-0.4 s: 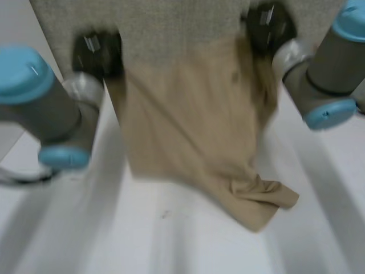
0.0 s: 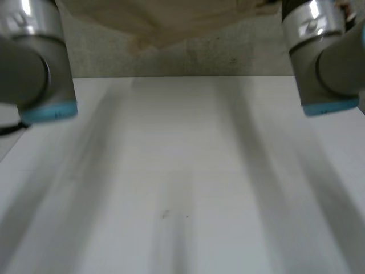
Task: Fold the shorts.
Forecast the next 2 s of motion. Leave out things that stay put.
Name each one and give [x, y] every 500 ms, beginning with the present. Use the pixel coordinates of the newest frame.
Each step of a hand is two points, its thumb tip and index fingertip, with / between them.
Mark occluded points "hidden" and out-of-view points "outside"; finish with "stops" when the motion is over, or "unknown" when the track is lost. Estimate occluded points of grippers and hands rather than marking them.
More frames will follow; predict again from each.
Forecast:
tan shorts: [168, 9] [182, 131] [188, 146] stops
left gloved robot hand: outside [120, 175]/[122, 164] [123, 191]/[129, 160] [119, 190]/[125, 163] [115, 188]/[120, 166]
right gloved robot hand: outside [234, 164]/[222, 151] [252, 180]/[241, 163] [251, 180]/[243, 162] [251, 179]/[245, 162]

